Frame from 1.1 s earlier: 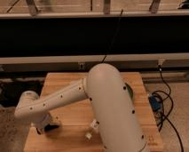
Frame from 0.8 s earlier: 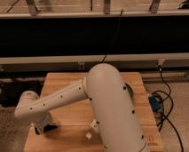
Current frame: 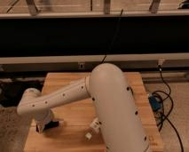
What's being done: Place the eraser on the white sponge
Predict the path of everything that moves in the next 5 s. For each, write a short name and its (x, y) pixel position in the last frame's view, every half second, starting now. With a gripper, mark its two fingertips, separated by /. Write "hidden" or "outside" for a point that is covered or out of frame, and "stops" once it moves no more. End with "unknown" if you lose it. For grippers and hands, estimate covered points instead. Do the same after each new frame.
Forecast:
black rectangular eraser: (47, 125) (47, 125) (48, 124) (48, 124) (49, 124) (51, 124) (53, 122) (55, 115) (56, 106) (59, 99) (64, 91)
robot's right gripper: (62, 122)/(42, 135) (62, 120)/(43, 135) (55, 119)/(38, 136) (53, 119)/(38, 135) (49, 125)/(43, 132) (45, 125)/(44, 127) (47, 123)/(46, 124) (49, 118)/(48, 119) (51, 106)/(50, 106) (54, 98)/(53, 99) (60, 91)/(58, 91)

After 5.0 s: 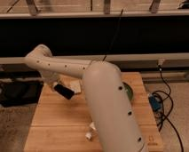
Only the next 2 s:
black rectangular eraser: (64, 91) (70, 88) (74, 86) (76, 85) (74, 85)
robot's right gripper: (60, 91)/(58, 91) (66, 86)/(65, 87) (71, 85)/(70, 85) (73, 84)/(71, 85) (77, 81)/(65, 86)

